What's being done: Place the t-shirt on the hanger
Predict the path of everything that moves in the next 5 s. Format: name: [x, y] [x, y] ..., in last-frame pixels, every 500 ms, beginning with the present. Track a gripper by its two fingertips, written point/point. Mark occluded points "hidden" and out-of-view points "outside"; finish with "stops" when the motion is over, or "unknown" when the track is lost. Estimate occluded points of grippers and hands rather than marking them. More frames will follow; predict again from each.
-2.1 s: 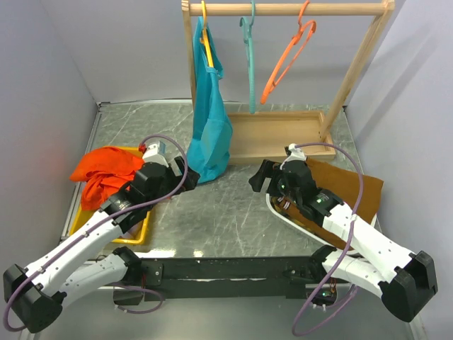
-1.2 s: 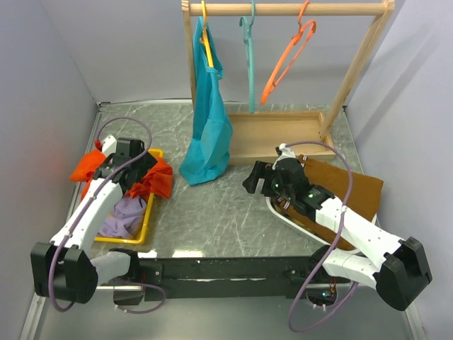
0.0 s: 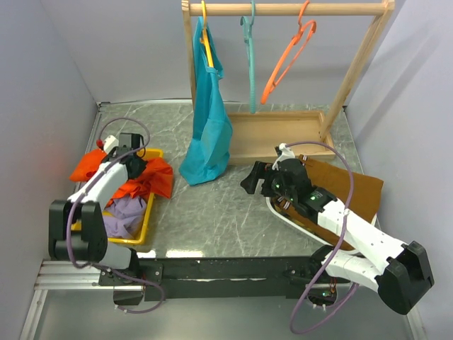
orange t-shirt: [119, 177] [125, 177] [131, 179] [133, 181] [141, 182] [164, 181] [175, 180] [178, 180] [178, 178] [179, 167] [183, 137]
robot's left gripper: [139, 170]/[139, 170] [128, 140]/[128, 140] [140, 157]/[140, 157] [140, 162]/[140, 162] [137, 165]/[150, 160] [143, 174]/[152, 171] [143, 180]/[155, 178] [154, 192]/[167, 189] [158, 193]/[166, 191] [157, 158]/[157, 158] [122, 73]/[122, 73]
robot's right gripper: [242, 183]/[261, 185] [232, 183]/[251, 181] [180, 196]/[197, 178] [144, 194]/[161, 175] [168, 171]/[168, 171] [197, 159]/[197, 159] [206, 159]/[206, 159] [204, 157]/[204, 157] [204, 156]/[204, 156] [212, 152]/[212, 152] [227, 95]/[227, 95]

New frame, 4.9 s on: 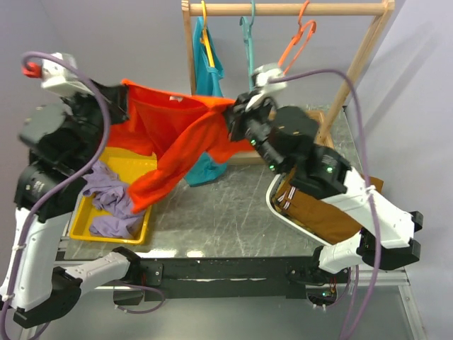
orange t-shirt: [177, 133] [205, 150] [222, 201] stops
robot's left gripper: [127, 84]/[127, 84] [145, 87]/[145, 87] [179, 176]/[179, 176] [186, 179]/[186, 179] [192, 181]/[192, 181] [195, 183]/[195, 183] [195, 181]/[195, 181] stops
robot's right gripper: [222, 104]/[222, 104] [241, 114]/[241, 114] [245, 187]/[245, 187] [238, 189]/[257, 188] [249, 184]/[269, 187] [284, 97]/[304, 109] [274, 49]/[297, 63] [274, 79]/[299, 89] [300, 72]/[317, 78] [288, 76]/[301, 77] [293, 80]/[303, 81]

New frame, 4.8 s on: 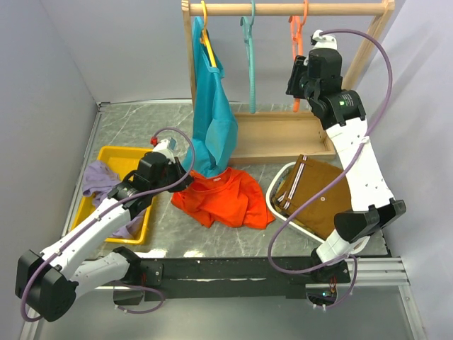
orange plastic hanger: [298, 52] [300, 52] [301, 51] [303, 48] [302, 55] [286, 106] [263, 177] [249, 210] [243, 206] [237, 202] [236, 197]
robot's left gripper: [193, 179]/[193, 179] [193, 179]/[193, 179] [193, 179]/[193, 179] [192, 179]/[192, 179] [192, 179]/[192, 179] [189, 180]/[189, 180] [185, 186]/[185, 186] [186, 185]/[186, 185] [184, 185]/[184, 185] [184, 183]/[184, 183] [191, 177]/[191, 177]
robot's right gripper: [290, 82]/[300, 83] [296, 77]/[304, 78] [303, 68]/[304, 68] [303, 66]/[305, 66] [305, 68]/[308, 68] [301, 118]/[303, 118] [282, 209]/[283, 208] [272, 227]/[273, 226] [270, 218]/[271, 217] [263, 211]/[263, 210] [258, 210]/[258, 209]

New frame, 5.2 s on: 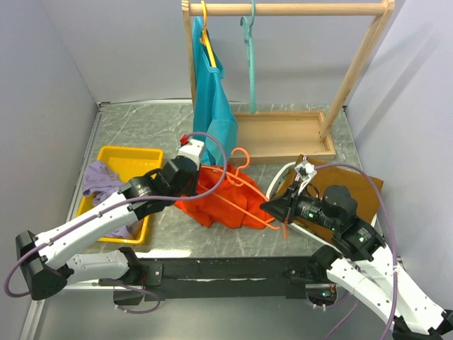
orange t-shirt: [223, 199] [215, 198] [205, 199] [202, 196] [201, 198] [202, 197] [202, 197] [200, 197] [197, 197] [196, 197] [192, 196]
orange plastic hanger: [238, 193] [228, 195] [206, 186] [202, 183] [200, 184] [201, 183] [199, 183] [193, 183] [188, 183] [187, 183] [184, 180]
robot's left gripper: [196, 179]/[196, 179] [193, 164]/[193, 164] [204, 184]/[204, 184] [184, 171]/[204, 179] [200, 161]/[221, 171] [206, 153]/[223, 160] [219, 157]/[222, 158] [212, 159]/[213, 159] [207, 161]/[208, 161] [206, 159]/[207, 159] [196, 149]/[197, 149]
robot's right gripper: [260, 204]/[261, 203] [250, 211]/[251, 210] [232, 200]/[233, 199] [226, 201]/[227, 199] [224, 203]/[225, 202] [224, 202]/[225, 201] [222, 203]/[223, 201] [218, 204]/[225, 197] [224, 189]/[236, 188] [217, 195]/[231, 195] [233, 196]/[233, 196]

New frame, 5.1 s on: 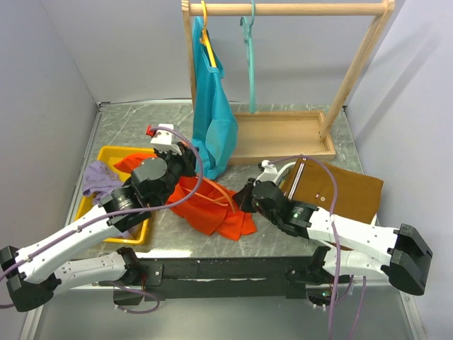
orange t-shirt: [191, 196] [193, 194] [194, 194] [192, 195] [190, 198] [190, 199] [190, 200] [192, 197] [195, 188] [200, 184] [204, 180]
orange plastic hanger: [183, 178] [183, 177] [184, 178] [183, 178] [180, 176] [179, 176] [180, 176] [178, 174] [175, 168] [181, 160] [187, 154]
robot's left gripper: [195, 147]/[196, 147] [199, 150]/[200, 150] [202, 154]/[203, 154] [196, 150]/[197, 150] [184, 144]/[185, 144] [180, 145]/[181, 144] [177, 146]/[178, 145] [180, 144]/[181, 144] [185, 143]/[186, 143] [183, 124]/[184, 124] [197, 128]/[198, 128]
robot's right gripper: [234, 196]/[234, 196] [219, 191]/[233, 191] [209, 187]/[226, 185] [223, 188]/[223, 188] [235, 193]/[235, 193] [239, 196]/[239, 196] [242, 195]/[242, 195] [236, 189]/[236, 189] [213, 162]/[213, 162] [212, 142]/[212, 142] [206, 139]/[206, 139]

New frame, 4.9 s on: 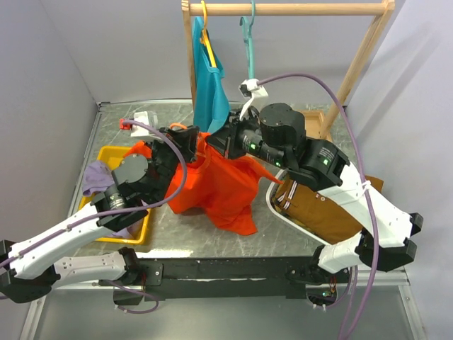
orange t-shirt: [204, 180] [205, 180] [196, 175] [200, 195] [198, 205] [198, 205] [198, 203] [203, 205] [204, 205] [205, 206] [208, 207]
orange plastic hanger: [188, 154] [186, 154] [171, 145] [187, 171] [188, 181] [189, 181] [188, 177] [194, 180] [197, 180] [199, 179] [203, 181]
robot's left gripper: [195, 126]/[196, 126] [192, 127]/[193, 127] [169, 93]/[170, 93] [201, 137]/[202, 137] [197, 149]/[198, 149] [200, 149]/[201, 149] [199, 144]/[200, 144] [208, 150]/[208, 150] [208, 150]/[208, 150] [211, 148]/[212, 148] [204, 145]/[226, 149]
robot's right gripper: [207, 139]/[207, 139] [209, 144]/[210, 144] [243, 150]/[262, 138] [251, 186]/[265, 172] [238, 211]/[247, 201] [233, 209]/[236, 205] [226, 206]/[229, 202] [216, 196]/[222, 189] [225, 199]/[237, 185] [226, 204]/[232, 197] [230, 204]/[231, 202]

